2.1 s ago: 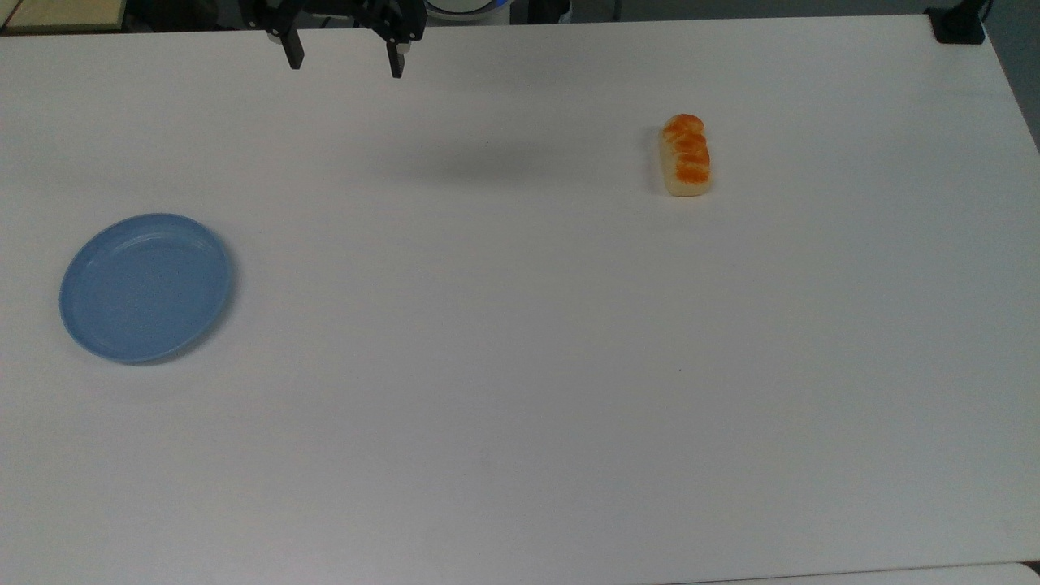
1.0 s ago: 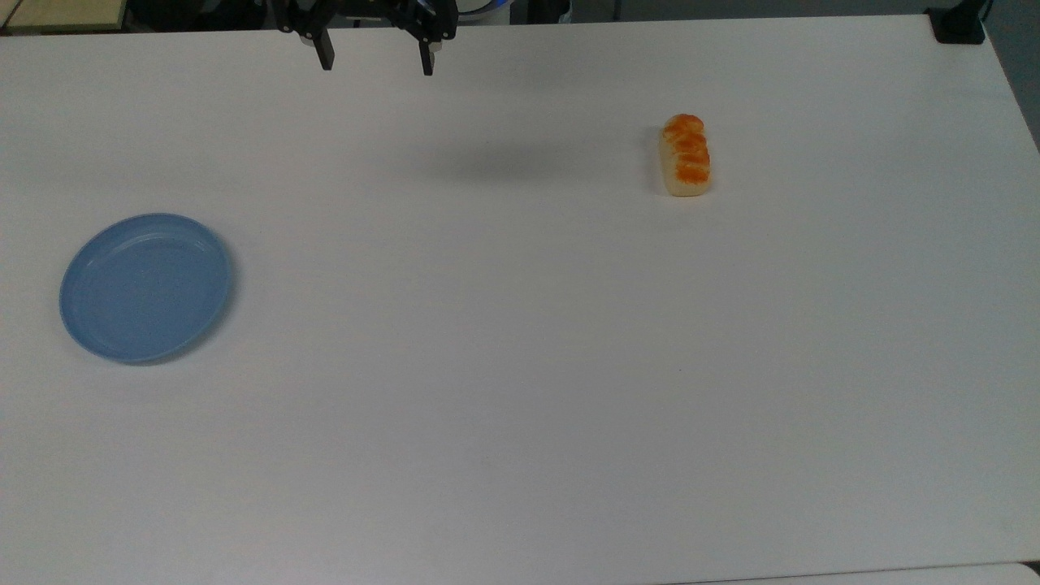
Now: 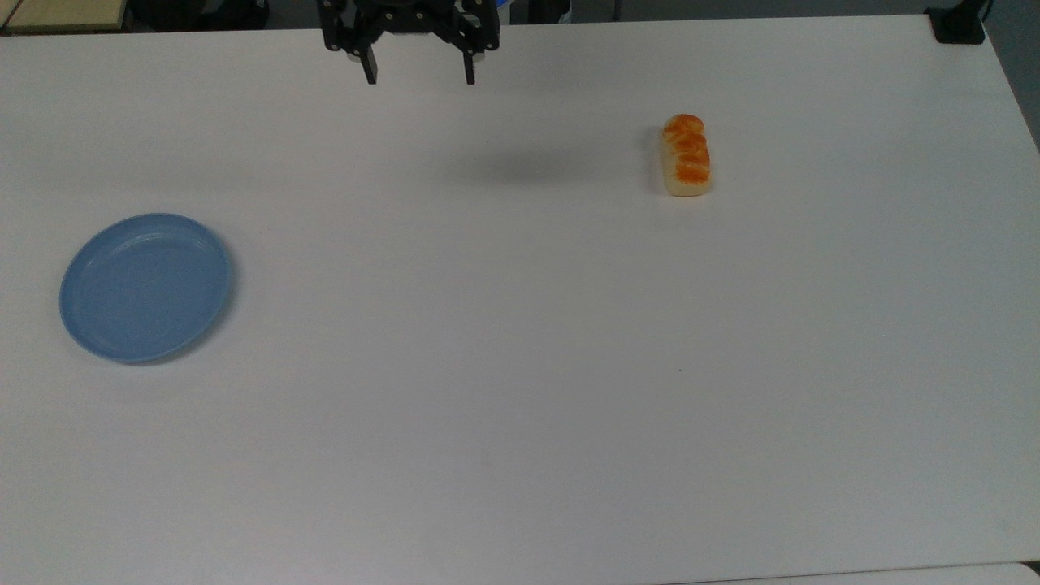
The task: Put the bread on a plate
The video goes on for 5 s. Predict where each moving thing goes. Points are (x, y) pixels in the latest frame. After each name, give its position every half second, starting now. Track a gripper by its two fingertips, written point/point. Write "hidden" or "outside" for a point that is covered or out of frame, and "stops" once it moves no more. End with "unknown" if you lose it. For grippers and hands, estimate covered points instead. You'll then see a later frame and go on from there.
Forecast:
golden bread roll: (686, 156) (686, 156) (686, 156) (686, 156) (686, 156) (687, 157) (690, 165) (636, 178) (478, 174) (281, 163) (136, 208)
gripper: (379, 78)/(468, 77) (510, 142)/(590, 134) (639, 110)/(710, 99) (661, 104)/(727, 99) (656, 128)/(720, 127) (660, 145)/(719, 144) (683, 158)/(702, 158) (642, 170)/(656, 171) (493, 178)/(510, 181) (286, 145)/(298, 147) (142, 192)/(152, 196)

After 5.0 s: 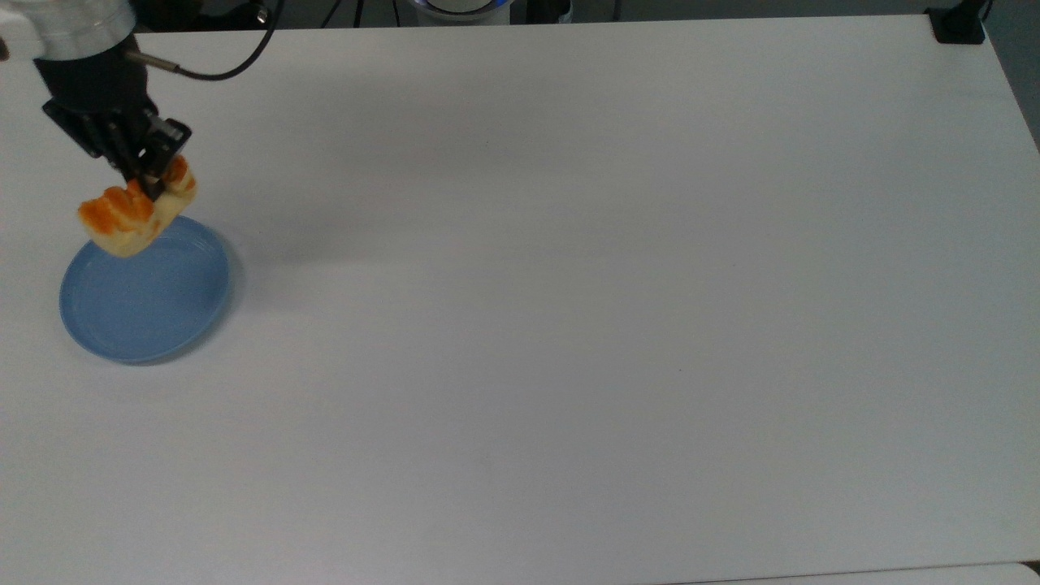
golden bread roll: (138, 206) (101, 227) (113, 243) (132, 268) stops
gripper: (149, 187)/(160, 191) (105, 218)/(113, 222) (126, 239)/(132, 242) (139, 261)/(146, 266) (106, 243)/(154, 273) (60, 131)/(124, 166) outside/(295, 4) outside/(421, 12) (320, 16)/(415, 27) (300, 27)/(395, 39) (287, 42)/(382, 56)

